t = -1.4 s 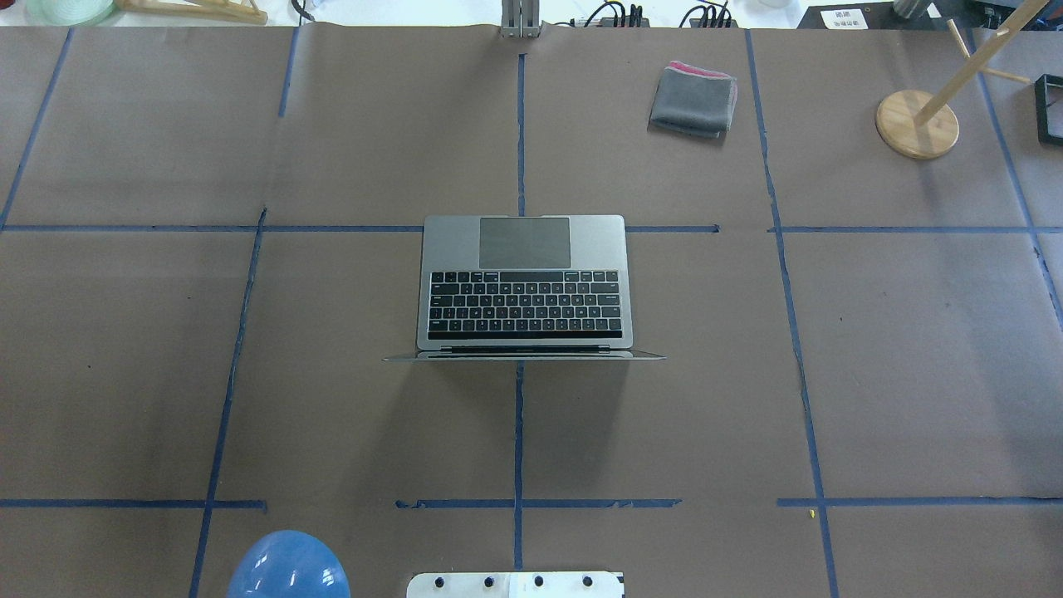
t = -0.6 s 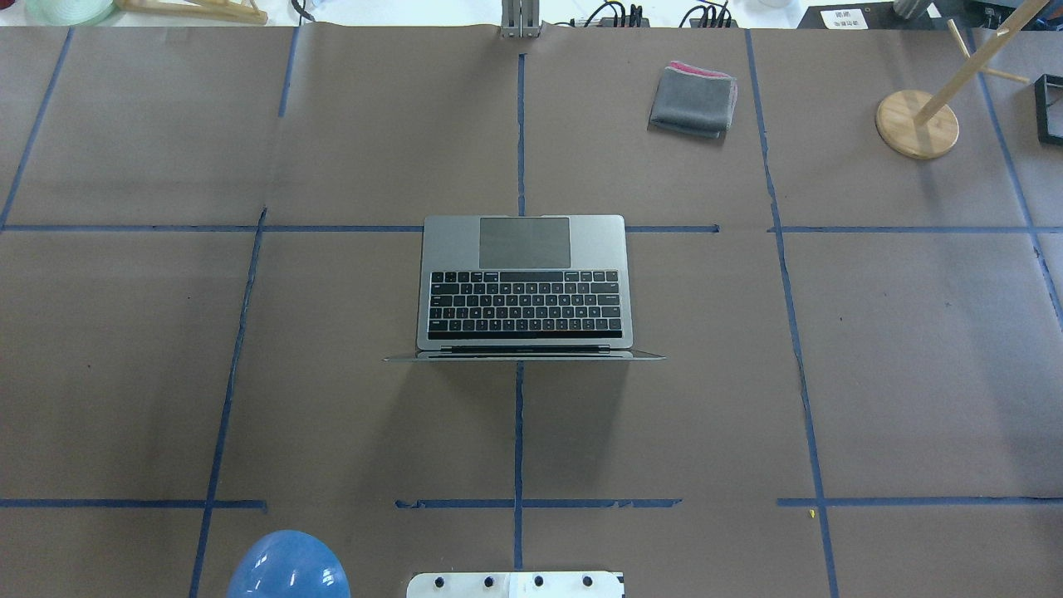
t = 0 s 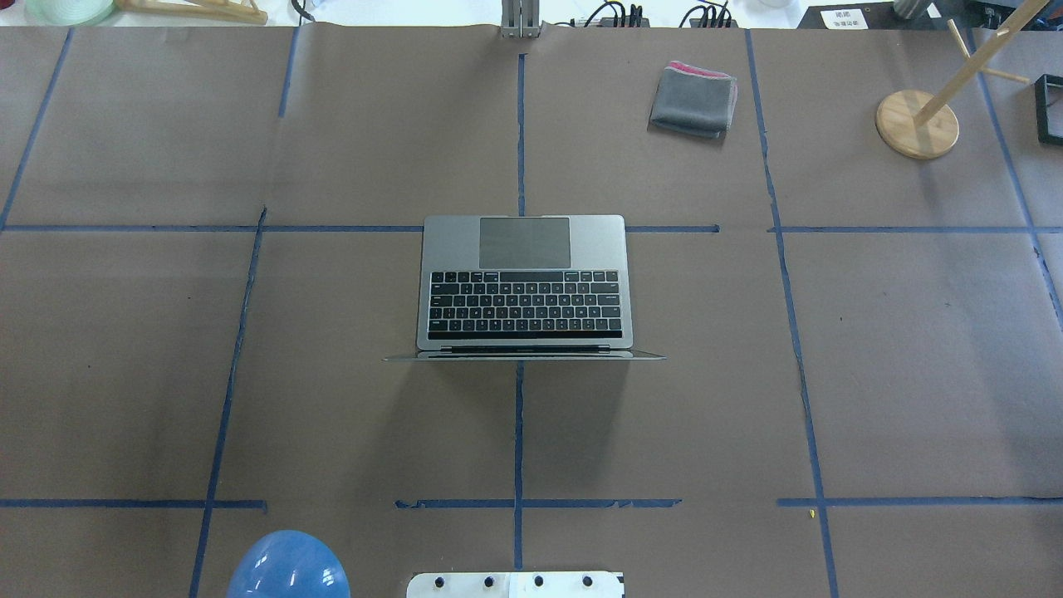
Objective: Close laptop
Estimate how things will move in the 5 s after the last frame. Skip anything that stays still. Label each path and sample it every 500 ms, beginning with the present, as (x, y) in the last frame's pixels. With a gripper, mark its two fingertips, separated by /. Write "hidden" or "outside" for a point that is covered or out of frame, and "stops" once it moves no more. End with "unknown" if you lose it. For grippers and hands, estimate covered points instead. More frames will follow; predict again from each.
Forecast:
robot's left gripper: outside outside outside outside (107, 235)/(168, 224) (339, 349)/(340, 349) (412, 426)/(413, 426) (442, 421)/(442, 421) (449, 419)/(449, 419) (449, 393)/(450, 393) (451, 335)/(451, 335)
robot's right gripper: outside outside outside outside (986, 221)/(1035, 232) (854, 303)/(854, 303) (703, 381)/(703, 381) (630, 419)/(630, 419) (606, 404)/(606, 404) (607, 371)/(607, 371) (606, 343)/(606, 343)

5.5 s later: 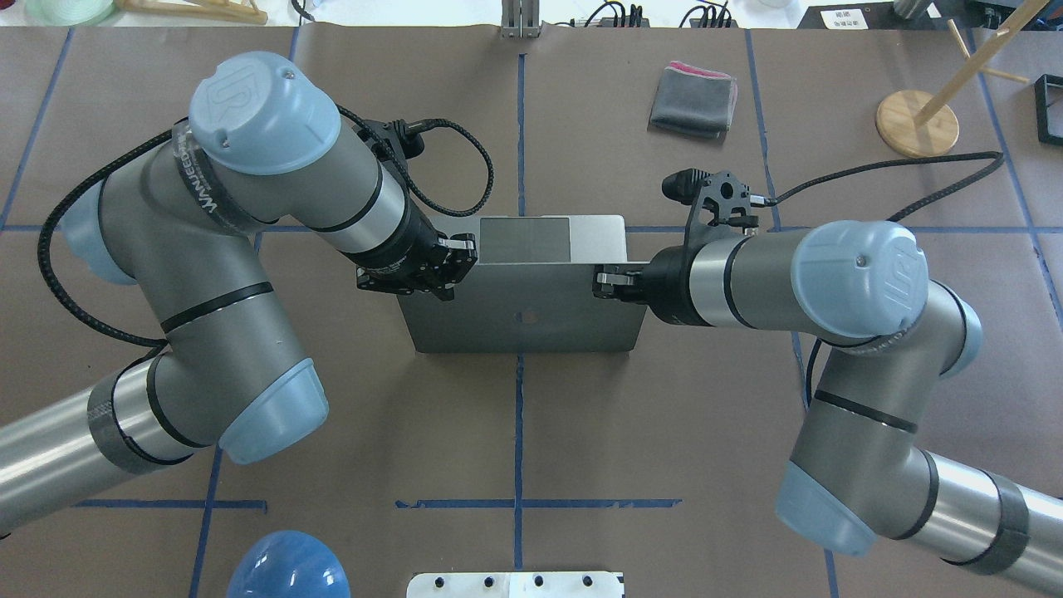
robot's left gripper: (449, 294)/(449, 294) (456, 274)/(456, 274) (463, 253)/(464, 253) (467, 248)/(467, 248) (468, 241)/(468, 241) (463, 243)/(463, 242) (466, 241)/(468, 240) (409, 227)/(449, 216) (217, 189)/(285, 189) outside/(17, 182) outside
robot's right gripper: (598, 290)/(598, 290) (588, 242)/(588, 242) (593, 237)/(593, 237) (584, 234)/(584, 234) (585, 231)/(585, 231) (586, 222)/(586, 222) (587, 210)/(588, 210) (627, 193)/(665, 200) (798, 214)/(869, 204) (1019, 225)/outside outside

